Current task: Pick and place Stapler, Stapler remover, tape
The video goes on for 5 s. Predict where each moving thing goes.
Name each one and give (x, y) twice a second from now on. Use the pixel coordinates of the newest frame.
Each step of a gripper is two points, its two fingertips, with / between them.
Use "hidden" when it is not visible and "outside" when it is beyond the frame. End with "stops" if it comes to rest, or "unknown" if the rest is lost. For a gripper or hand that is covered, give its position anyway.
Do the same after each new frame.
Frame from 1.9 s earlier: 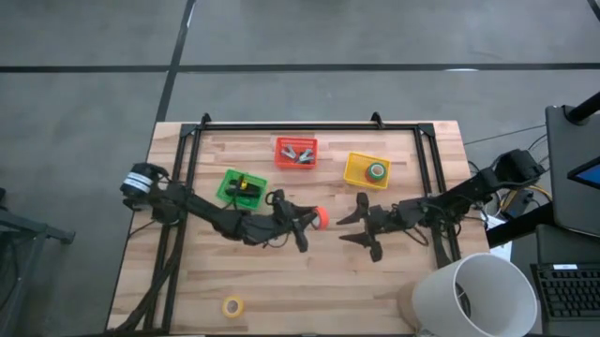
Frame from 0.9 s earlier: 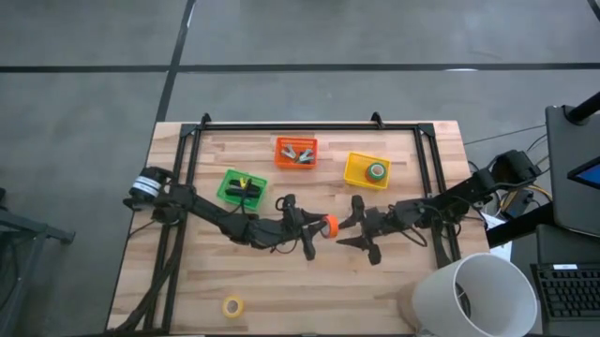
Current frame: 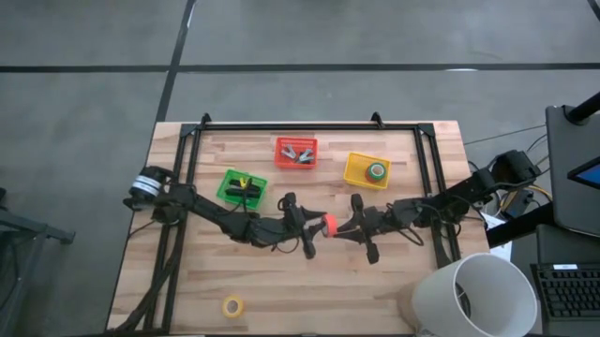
orange tape roll: (329, 225) (329, 220) (342, 187) (356, 166) hidden hidden (357, 172) stops
yellow tape roll: (232, 306) (232, 306) (232, 306) (232, 306) (232, 306) (232, 306) (232, 306) (232, 306) (232, 306) (232, 305) (242, 294)
robot's left gripper: (326, 211)/(329, 218) (321, 214)/(326, 225) (308, 212)/(313, 223) (307, 218)/(312, 230) (306, 219)/(310, 230) (306, 219)/(311, 230) (300, 229)/(304, 240) (260, 263)/(261, 275) (232, 288)/(234, 300) (229, 292)/(231, 304) (235, 291)/(236, 295)
robot's right gripper: (333, 235)/(333, 234) (332, 228)/(332, 227) (340, 198)/(340, 197) (352, 174)/(353, 173) (354, 174)/(357, 172) (345, 179)/(352, 173) (343, 201)/(344, 198) (340, 227)/(340, 227) stops

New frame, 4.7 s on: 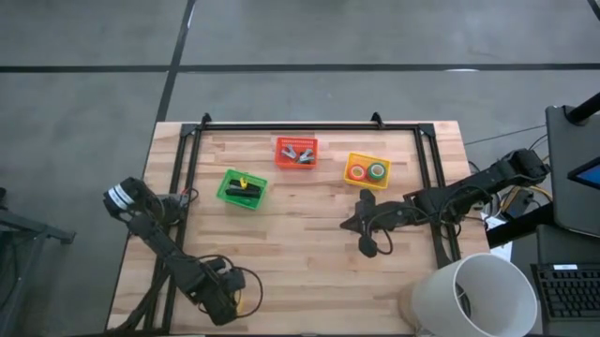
yellow tape roll: (232, 304) (248, 288) (272, 267) (299, 246) (311, 238) (314, 239) stops
robot's left gripper: (230, 292)/(233, 303) (243, 286)/(244, 289) (277, 250)/(279, 253) (295, 228)/(298, 231) (311, 225)/(313, 229) (316, 227)/(317, 231) stops
robot's right gripper: (340, 226)/(340, 226) (341, 227)/(341, 227) (340, 236)/(340, 236) (342, 255)/(341, 253) (333, 254)/(328, 240) (320, 256)/(315, 239) (320, 254)/(316, 239) (321, 255)/(317, 240) (323, 260)/(317, 244) (318, 258)/(315, 248) (317, 253)/(316, 251)

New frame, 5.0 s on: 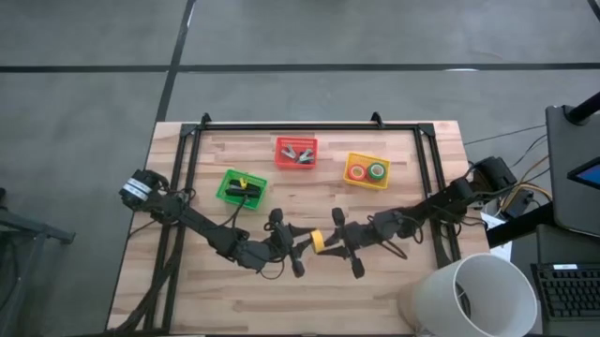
yellow tape roll: (317, 241) (318, 237) (337, 200) (353, 175) stops
robot's left gripper: (315, 226)/(318, 232) (300, 211)/(308, 224) (295, 210)/(303, 222) (292, 212)/(300, 224) (292, 212)/(300, 224) (291, 212)/(299, 224) (302, 223)/(302, 224) (282, 212)/(282, 213) (257, 206)/(257, 206) (252, 208)/(252, 209) (250, 206)/(250, 207)
robot's right gripper: (317, 253)/(316, 251) (316, 249)/(316, 246) (329, 217)/(329, 215) (351, 176)/(353, 175) (350, 176)/(354, 173) (344, 182)/(351, 175) (334, 217)/(334, 217) (359, 234)/(359, 234) (372, 223)/(372, 223) (380, 228)/(380, 228) (386, 237)/(386, 237)

